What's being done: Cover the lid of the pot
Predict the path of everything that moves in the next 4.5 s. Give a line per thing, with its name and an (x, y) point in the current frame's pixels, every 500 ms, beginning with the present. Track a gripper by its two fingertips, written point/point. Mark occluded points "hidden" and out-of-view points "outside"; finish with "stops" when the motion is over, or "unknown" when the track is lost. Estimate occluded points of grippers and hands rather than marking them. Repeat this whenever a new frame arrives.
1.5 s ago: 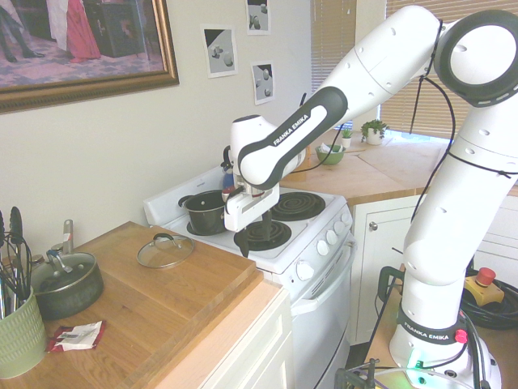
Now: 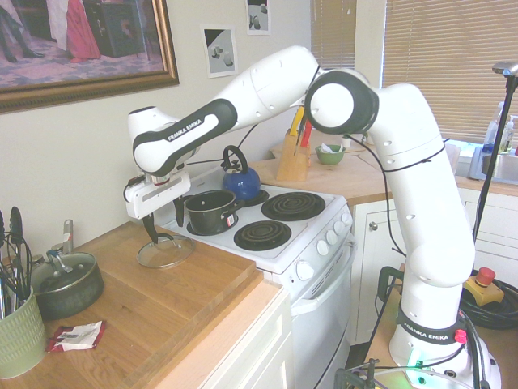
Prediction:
glass lid with black handle: (165, 250) (165, 250) (165, 251) (164, 251) (161, 252) (155, 238) (173, 202) (197, 198) (209, 197) (209, 198)
robot gripper: (155, 243)/(180, 226) (152, 248)/(177, 232) (153, 250)/(174, 236) (156, 250)/(171, 240) (158, 249)/(167, 243) (150, 233)/(157, 228) (167, 195)/(174, 191) (192, 192)/(197, 189) (205, 191)/(211, 189) (205, 193)/(211, 191)

